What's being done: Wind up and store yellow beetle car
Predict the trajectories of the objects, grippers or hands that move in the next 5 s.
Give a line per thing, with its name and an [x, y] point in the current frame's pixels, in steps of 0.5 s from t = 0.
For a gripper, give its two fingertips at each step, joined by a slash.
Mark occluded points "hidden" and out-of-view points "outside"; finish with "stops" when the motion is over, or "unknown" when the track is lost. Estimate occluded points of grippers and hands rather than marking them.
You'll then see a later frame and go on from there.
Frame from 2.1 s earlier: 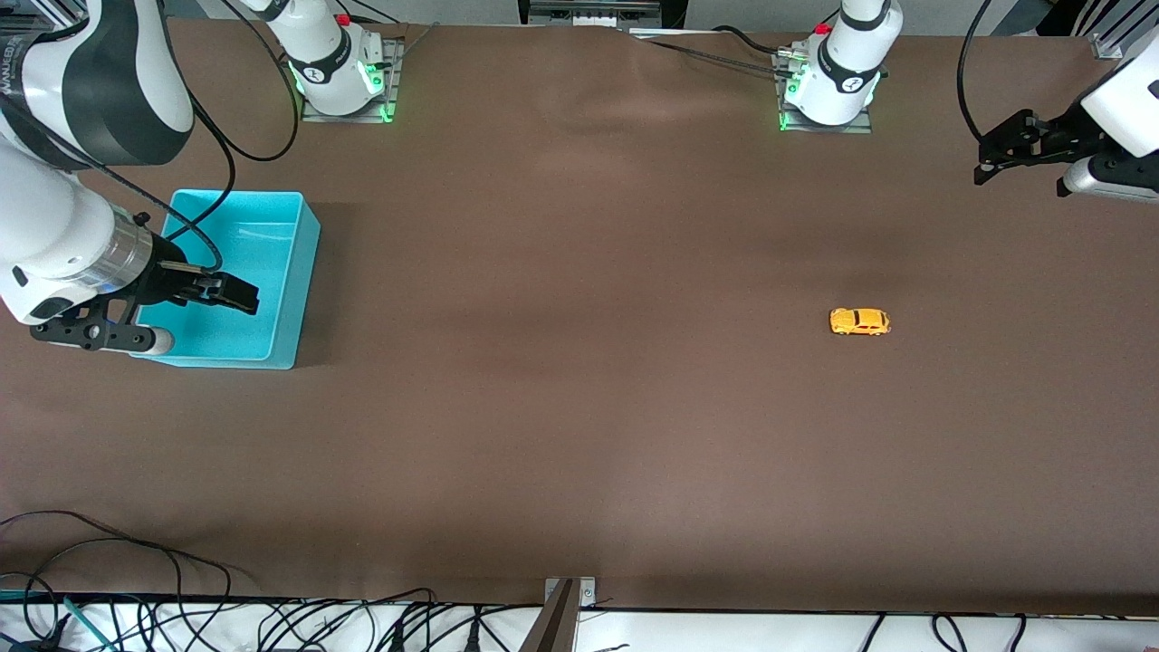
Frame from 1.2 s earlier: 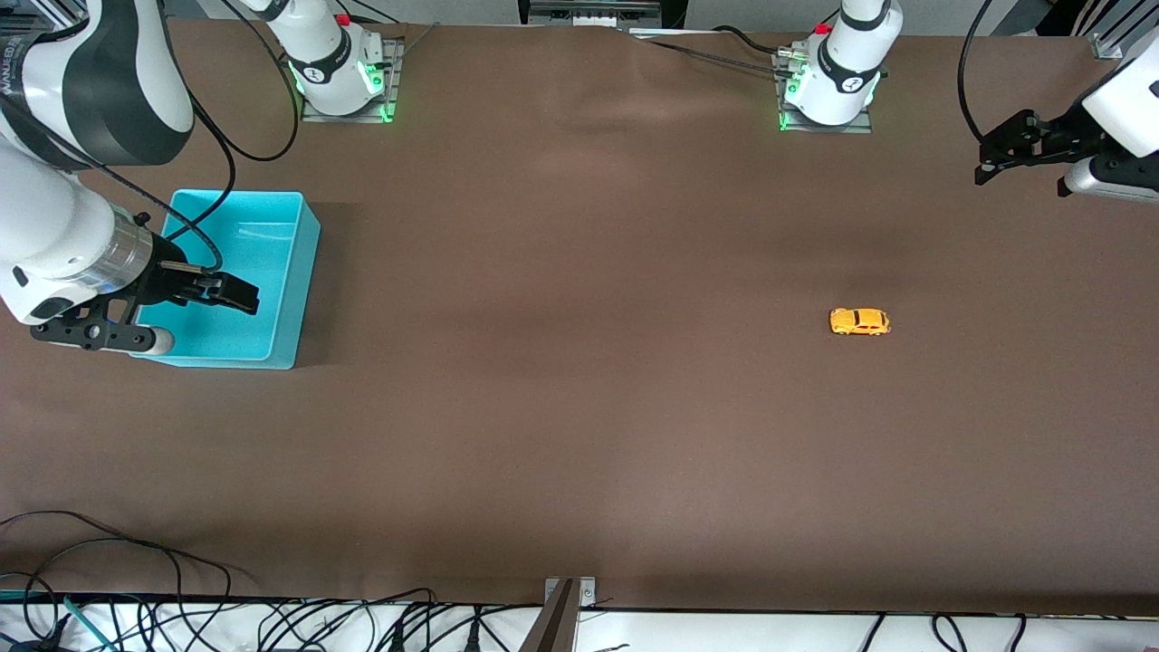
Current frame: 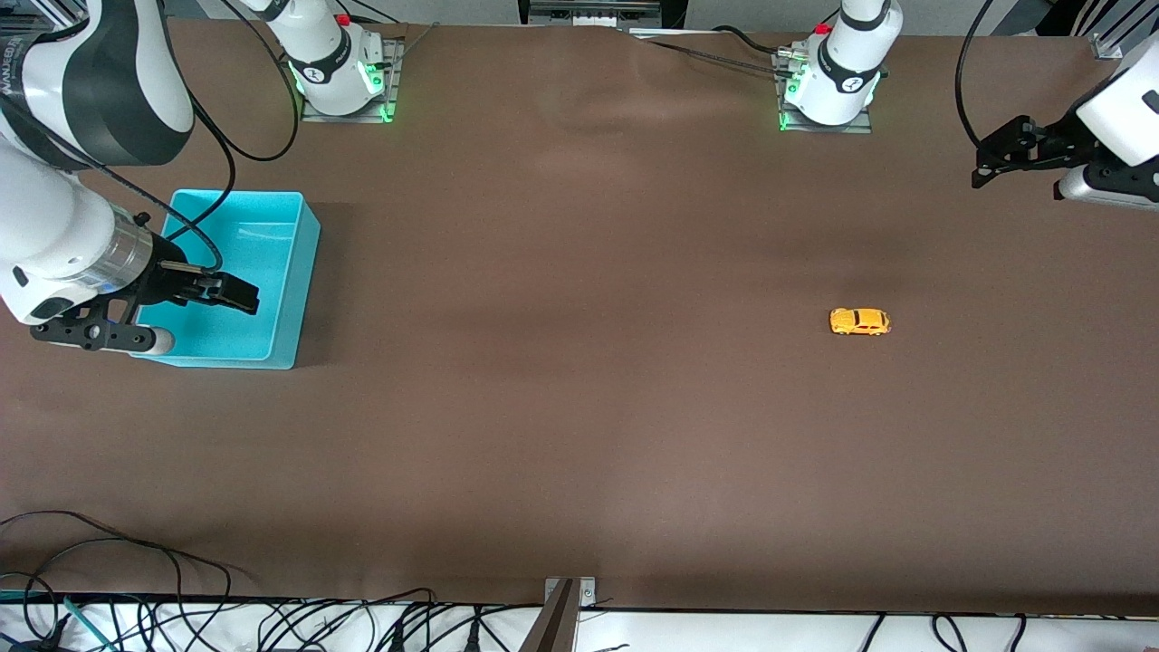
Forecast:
robot's left gripper: [978, 180]/[1052, 192] [972, 208]/[1039, 215] [936, 248]/[996, 254] [906, 275]/[962, 280] [882, 297]/[933, 301] [861, 304]/[909, 317] [862, 292]/[897, 327] [866, 289]/[880, 333] [862, 299]/[867, 340] [860, 311]/[862, 332] [867, 311]/[869, 332]

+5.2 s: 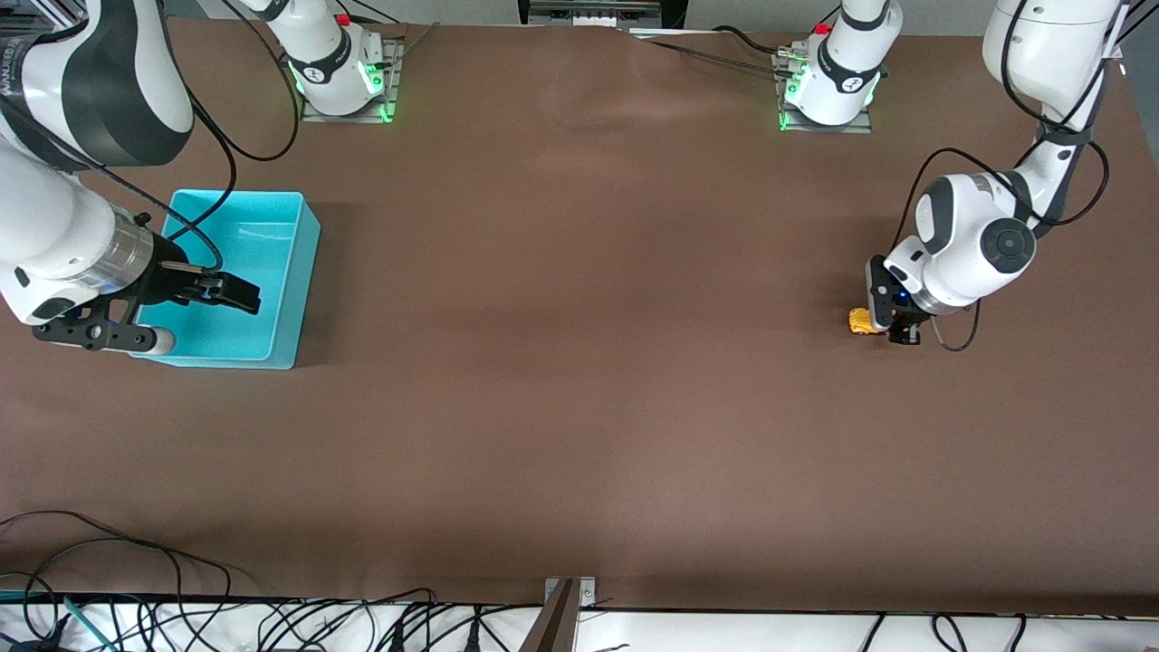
yellow beetle toy car: [878, 321] [917, 321] [924, 321] [903, 320] [770, 311] [589, 297] [427, 288] [350, 286] [337, 284] stops
robot's left gripper: [879, 311]/[881, 332] [920, 311]/[921, 332] [929, 312]/[931, 333] [926, 303]/[930, 341] [928, 304]/[933, 347] [930, 306]/[936, 350] [956, 304]/[965, 350] [993, 298]/[1010, 348] [1014, 270]/[1049, 324] [1041, 216]/[1094, 270] [1044, 173]/[1119, 209]
robot's right gripper: [192, 299]/[254, 306] [192, 299]/[254, 306] [192, 299]/[254, 306] [192, 299]/[254, 306] [192, 299]/[255, 306] [192, 299]/[255, 306] [193, 299]/[255, 306] [190, 297]/[249, 306] [200, 278]/[260, 275] [223, 288]/[278, 273] [266, 318]/[304, 280]

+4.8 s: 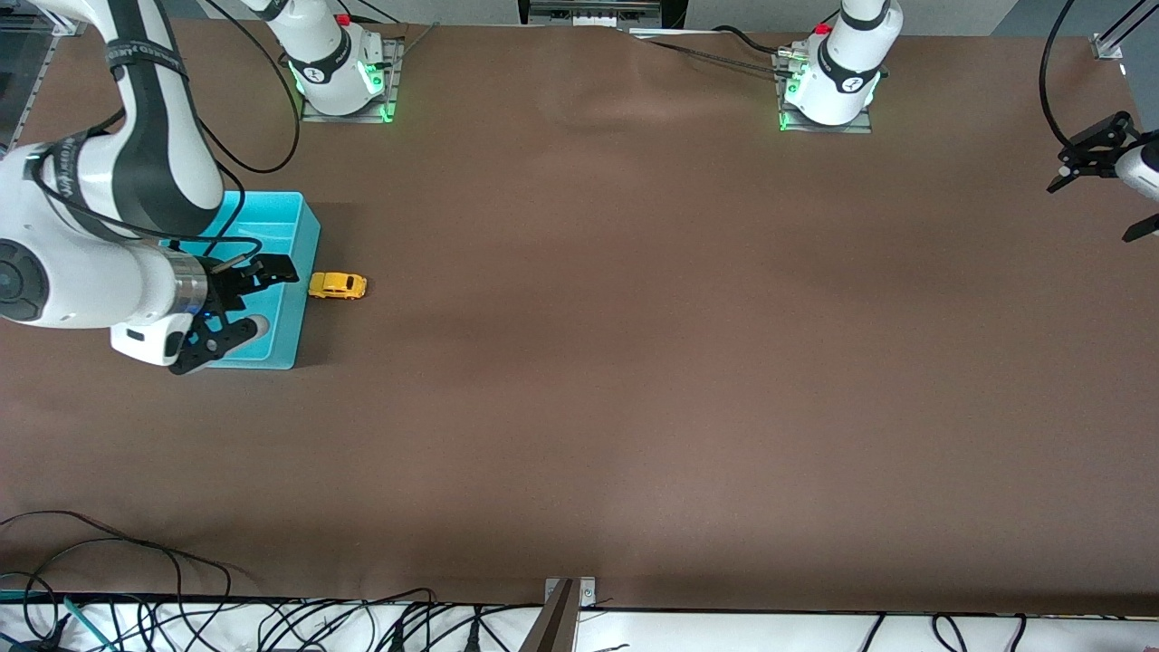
yellow beetle toy car: [337, 284] [337, 284] [337, 284] [337, 284] [337, 284] [336, 286] [335, 289] [317, 283] [230, 270] [236, 268] [241, 266]
robot's left gripper: [1055, 189]/[1123, 234] [1020, 171]/[1099, 193] [995, 172]/[1075, 185] [991, 185]/[1069, 196] [983, 185]/[1060, 198] stops
robot's right gripper: [244, 302]/[293, 275] [289, 335]/[313, 287] [318, 339]/[328, 290] [338, 308]/[346, 262] [338, 307]/[346, 264] [333, 305]/[342, 267] [335, 303]/[340, 283] [324, 293]/[332, 272] [225, 283]/[239, 263] [231, 272]/[244, 254] [237, 276]/[250, 259]

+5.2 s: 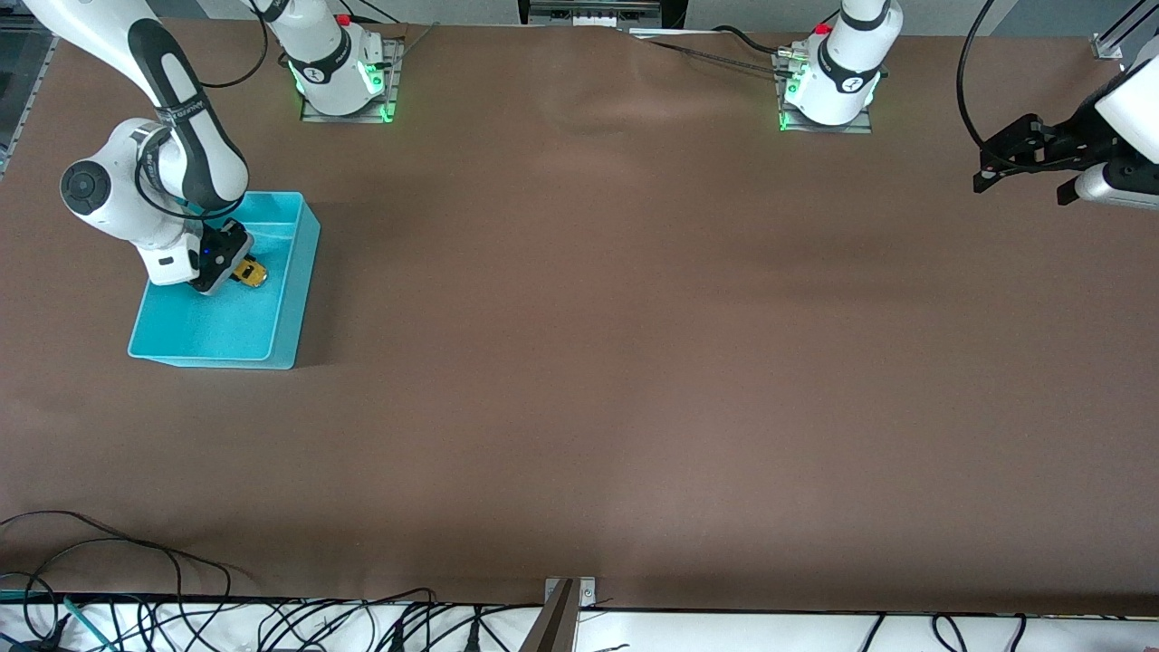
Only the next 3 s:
robot's right gripper: [237, 276]/[250, 258] [215, 293]/[245, 260] [164, 284]/[209, 251] [149, 261]/[207, 244] [151, 253]/[213, 245] [136, 259]/[201, 253] [136, 260]/[201, 256]

